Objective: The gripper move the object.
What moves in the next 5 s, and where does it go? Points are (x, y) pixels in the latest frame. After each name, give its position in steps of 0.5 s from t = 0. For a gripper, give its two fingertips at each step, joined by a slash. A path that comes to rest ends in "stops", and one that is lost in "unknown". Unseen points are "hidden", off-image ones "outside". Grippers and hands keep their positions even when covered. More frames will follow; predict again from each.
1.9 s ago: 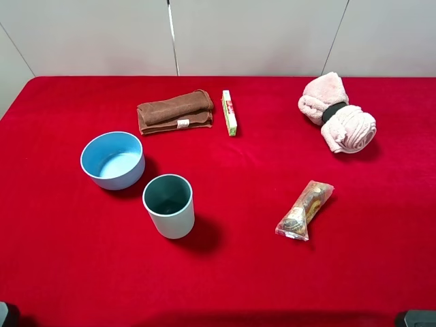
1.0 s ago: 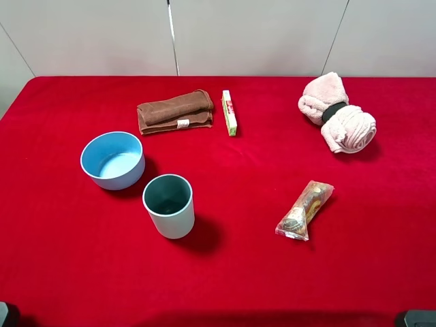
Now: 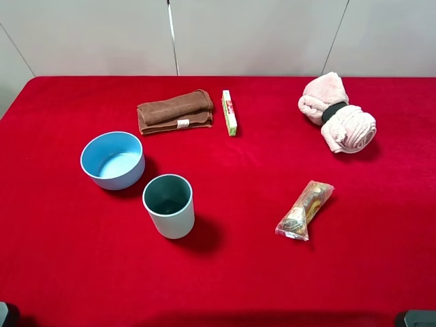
black robot gripper: outside (396, 88)/(425, 82) (326, 87)/(373, 70) (257, 121)/(309, 89) (207, 161)/(262, 123) (187, 176)/(241, 142) (176, 181)/(226, 150) (176, 189)/(223, 158) (180, 202)/(223, 172) (177, 213)/(218, 185) (179, 213)/(216, 187)

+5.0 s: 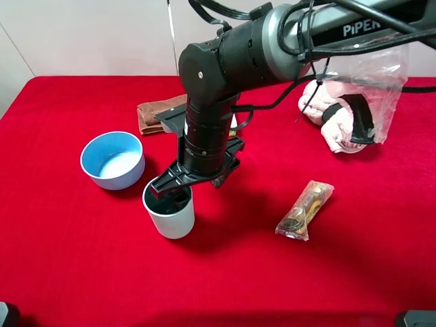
pale teal cup: (169, 206) (183, 201) (183, 202) (182, 185) (180, 165) (211, 132) (241, 111) (263, 90) (274, 87) (283, 94) (284, 99)
black robot gripper: (179, 213)/(216, 187) (195, 200)/(200, 197) (195, 200)/(200, 197) (194, 183)/(199, 179) (194, 161)/(199, 158) (224, 127)/(230, 124) (253, 107)/(259, 105) (275, 86)/(280, 85) (287, 84)/(291, 82) (295, 91)/(299, 89) (292, 95)/(304, 92)

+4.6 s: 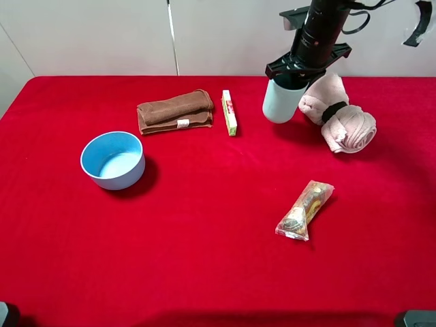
pale teal cup: (284, 95) (284, 100) (284, 104) (284, 108) stops
black robot gripper: (296, 92)/(300, 91) (292, 95)/(305, 93) (288, 99)/(310, 95) (285, 101)/(316, 96) (290, 83)/(332, 73) (299, 55)/(351, 46) (341, 66)/(382, 59) (394, 95)/(417, 90) (434, 127)/(435, 123) outside outside

